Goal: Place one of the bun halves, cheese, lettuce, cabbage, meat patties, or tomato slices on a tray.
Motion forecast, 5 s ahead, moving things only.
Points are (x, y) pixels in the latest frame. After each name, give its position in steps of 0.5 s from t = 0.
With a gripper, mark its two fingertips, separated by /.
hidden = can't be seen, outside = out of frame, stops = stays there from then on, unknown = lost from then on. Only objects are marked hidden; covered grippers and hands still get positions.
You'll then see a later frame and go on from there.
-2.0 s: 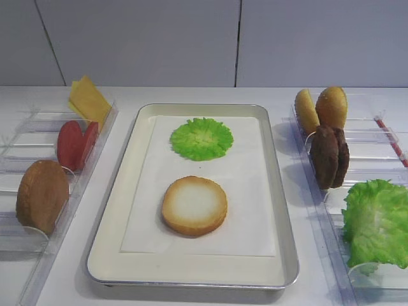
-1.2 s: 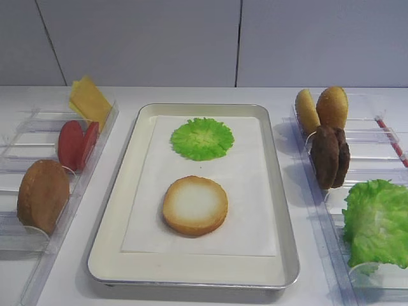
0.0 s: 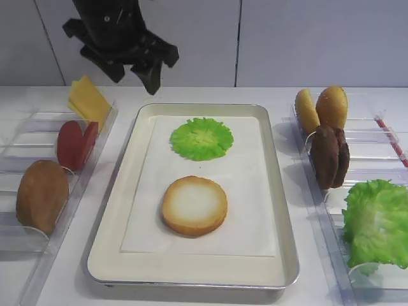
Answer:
red tomato slice: (87, 145) (87, 145) (87, 145) (87, 145) (86, 145) (85, 145) (84, 145) (75, 123) (85, 132) (176, 164) (194, 181)
robot's left gripper: (124, 76)/(151, 85) (87, 96)/(115, 108) (79, 110)/(107, 122) (83, 126)/(107, 137) (85, 128)/(106, 137) (87, 127)/(91, 129) (85, 125)/(89, 127) (82, 96)/(87, 97) (63, 109)/(69, 109) (163, 153)/(168, 152) (174, 161)/(178, 160)

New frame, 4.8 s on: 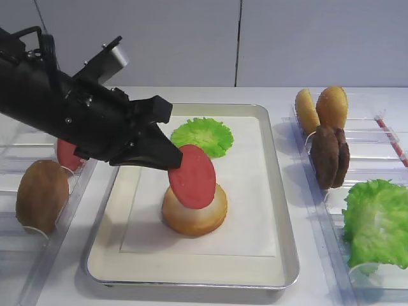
red tomato slice: (192, 177) (196, 186) (192, 185) (196, 188) (197, 190) (196, 189) (202, 184) (201, 192) (197, 199) (192, 205) (192, 205)
robot's left gripper: (174, 162)/(178, 160) (179, 173)/(182, 171) (175, 173)/(178, 171) (179, 176)/(183, 174) (177, 177)/(180, 175) (176, 176)/(179, 174) (183, 169)/(186, 167) (183, 177)/(186, 175) (173, 188)/(189, 179) (149, 177)/(179, 169) (45, 136)/(84, 148)

